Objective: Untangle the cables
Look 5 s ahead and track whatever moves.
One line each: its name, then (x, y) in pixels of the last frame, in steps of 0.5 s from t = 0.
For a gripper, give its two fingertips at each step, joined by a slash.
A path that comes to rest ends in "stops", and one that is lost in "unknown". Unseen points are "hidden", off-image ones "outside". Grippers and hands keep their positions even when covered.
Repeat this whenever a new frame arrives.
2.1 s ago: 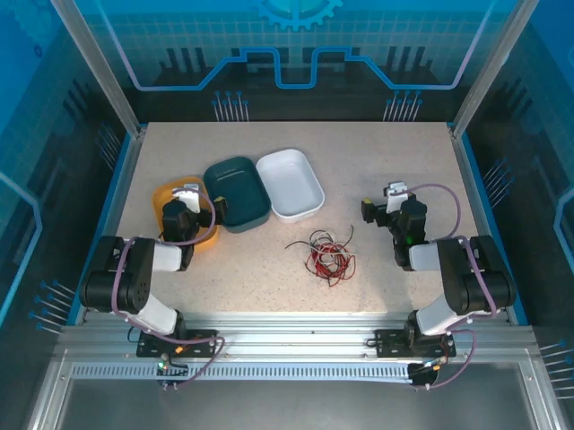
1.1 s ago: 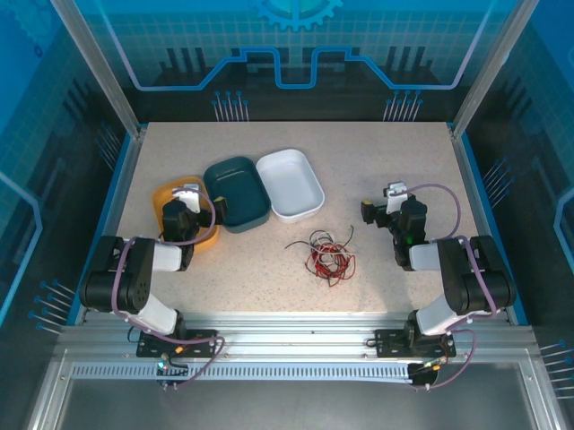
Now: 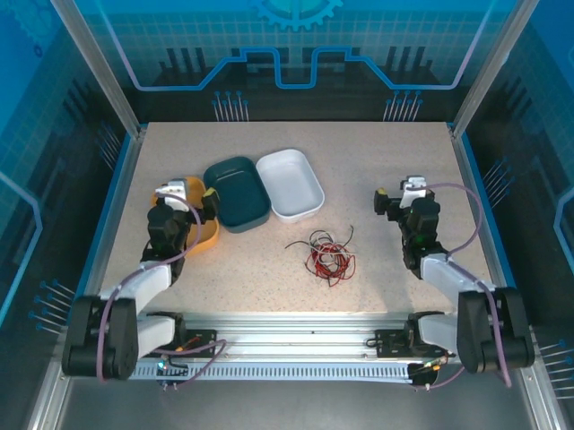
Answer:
tangled red and black cable bundle: (329, 256) (329, 256) (329, 256) (329, 256) (335, 254) (338, 254) (339, 254) (339, 254) (337, 254) (348, 249) (351, 250)
red cable: (327, 260) (327, 260) (327, 260) (327, 260) (333, 258) (335, 258) (335, 257) (336, 257) (334, 256) (341, 249) (340, 247)
red cable: (336, 263) (336, 263) (336, 263) (336, 263) (341, 261) (343, 260) (344, 260) (344, 260) (343, 259) (358, 252) (362, 250)
thin white wire: (328, 251) (328, 251) (328, 251) (328, 251) (334, 248) (337, 247) (338, 246) (338, 246) (335, 247) (343, 246) (344, 247)
robot's left gripper: (180, 190)/(211, 190) (208, 208)/(237, 208) (252, 247)/(279, 252) (291, 250)/(314, 258) (317, 252)/(329, 256) (325, 247)/(332, 250) (321, 244)/(325, 246) (318, 245)/(326, 248) (322, 251)/(324, 253) (317, 252)/(317, 252) (314, 244)/(314, 244)
robot's right gripper: (383, 190)/(416, 190) (387, 207)/(420, 214) (359, 229)/(391, 233) (352, 247)/(377, 252) (349, 256)/(370, 260) (351, 257)/(363, 260) (366, 254)/(369, 255) (364, 254)/(372, 258) (359, 260)/(360, 260) (380, 238)/(380, 238) (390, 230)/(390, 230)

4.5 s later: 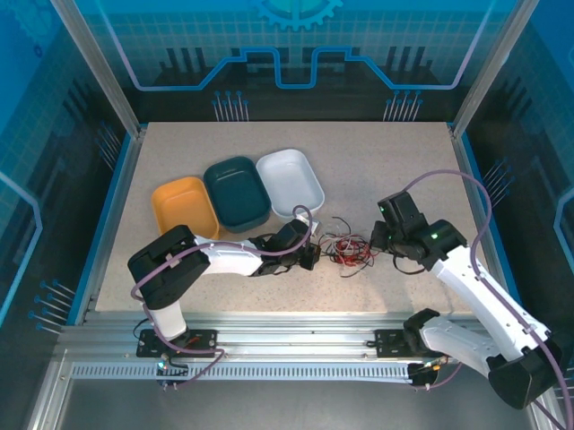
tangled red and black cable bundle: (348, 249) (351, 250) (350, 251) (345, 249) (344, 246) (347, 243) (352, 242) (353, 244) (353, 248) (361, 251) (364, 253)
red cable: (341, 249) (340, 247) (336, 244) (327, 240) (315, 240) (304, 242) (297, 242) (288, 243) (277, 244) (262, 244) (255, 242)
red cable: (358, 252) (362, 250) (362, 249) (363, 249) (370, 249) (377, 248) (384, 248) (388, 249) (390, 250) (399, 252) (399, 255)
thin white wire: (343, 246) (344, 247) (342, 248) (335, 247) (331, 246) (330, 245) (326, 246) (322, 246) (319, 246) (307, 247) (295, 250)
robot's left gripper: (317, 252)/(317, 252) (314, 244)/(314, 244) (305, 245)/(305, 245) (297, 231)/(297, 231) (276, 229)/(276, 229) (253, 237)/(253, 237) (238, 238)/(238, 238) (221, 240)/(221, 240) (204, 243)/(204, 243) (189, 243)/(189, 243) (179, 237)/(179, 237)
robot's right gripper: (381, 238)/(381, 238) (390, 230)/(390, 230) (388, 227)/(388, 227) (389, 233)/(389, 233) (403, 233)/(403, 233) (412, 234)/(412, 234) (419, 234)/(419, 234) (425, 234)/(425, 234) (431, 235)/(431, 235) (441, 236)/(441, 236) (440, 236)/(440, 236)

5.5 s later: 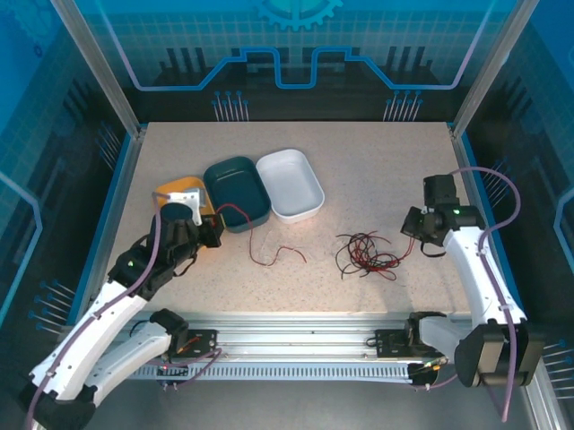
red cable: (257, 238) (266, 202) (288, 188) (318, 182) (307, 165) (301, 173) (296, 181) (292, 187) stops
red cable: (393, 256) (383, 252) stops
thin white wire: (287, 253) (279, 242) (264, 234) stops
robot's left gripper: (220, 218)/(220, 218) (238, 172)/(238, 172) (272, 159)/(272, 159) (296, 157)/(296, 157) (290, 110)/(290, 110) (286, 121)/(286, 121) (288, 154)/(288, 154) (288, 171)/(288, 171) (280, 176)/(289, 177) (274, 173)/(291, 175) (267, 179)/(280, 181)
robot's right gripper: (415, 229)/(415, 229) (394, 227)/(394, 227) (391, 225)/(391, 225) (391, 219)/(392, 219) stops

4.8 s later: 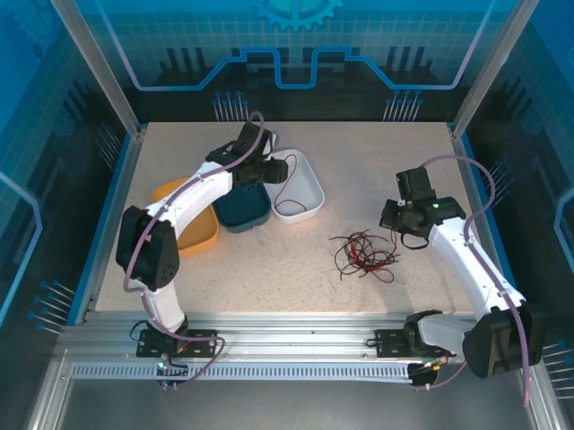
red cable: (289, 187) (294, 192) stops
robot's left gripper: (269, 172)/(282, 173) (271, 187)/(290, 193) (276, 189)/(298, 202) (304, 183)/(327, 189) (290, 171)/(310, 172) (288, 162)/(301, 177) (297, 172)/(305, 188) (300, 176)/(304, 187) (301, 178)/(304, 186) (302, 181)/(302, 181) (291, 171)/(291, 171)

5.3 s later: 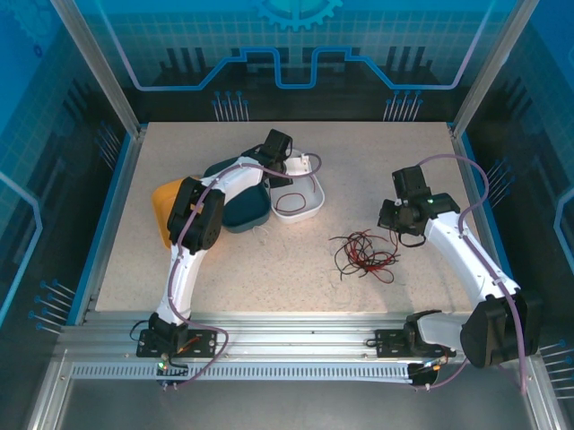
tangled red and black cable bundle: (364, 254) (372, 245) (380, 235) (388, 225) (377, 222) (371, 219) (370, 221) (365, 229) (361, 239) stops
red cable: (381, 250) (388, 237) (394, 223) (401, 210) (389, 205) (383, 201) (383, 201) (391, 186) (400, 167) (391, 169) (343, 173)
robot's left gripper: (286, 173)/(286, 173) (282, 170)/(284, 182) (284, 132)/(298, 160) (299, 156)/(320, 180) (322, 179)/(341, 202) (360, 187)/(368, 208) (372, 210)/(374, 216) (358, 231)/(359, 232) (348, 227)/(354, 240) (329, 214)/(343, 241) (286, 197)/(310, 222)
robot's right gripper: (388, 221)/(390, 221) (388, 221)/(389, 221) (396, 212)/(396, 212) (415, 170)/(415, 170) (404, 154)/(404, 154) (392, 159)/(392, 159) (393, 161)/(393, 161) (422, 145)/(422, 145) (442, 121)/(442, 121) (418, 120)/(418, 120) (359, 122)/(359, 122)

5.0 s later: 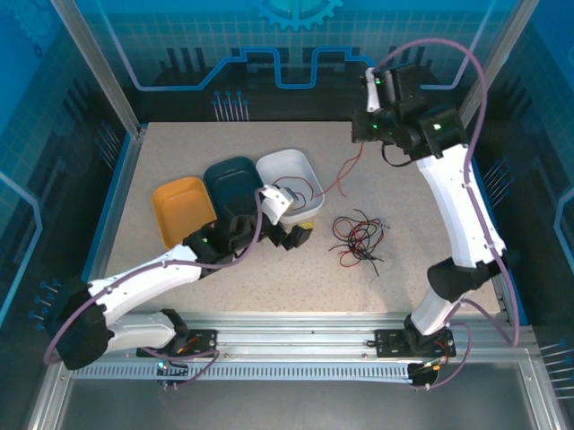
red cable: (343, 173) (309, 172) (299, 181) (297, 189) (296, 197) (300, 193) (303, 189) (303, 192) (302, 193) (300, 196) (298, 198)
robot's left gripper: (287, 197)/(311, 223) (232, 184)/(264, 193) (222, 197)/(254, 200) (210, 200)/(242, 199) (210, 201)/(242, 199) (210, 203)/(243, 202) stops
robot's right gripper: (360, 121)/(360, 121) (314, 126)/(314, 126) (295, 139)/(295, 139) (287, 159)/(287, 159) (285, 182)/(285, 182) (286, 193)/(293, 186) (285, 171)/(297, 162) (289, 176)/(296, 170) (291, 180)/(293, 179) (290, 191)/(290, 191) (286, 197)/(289, 195)

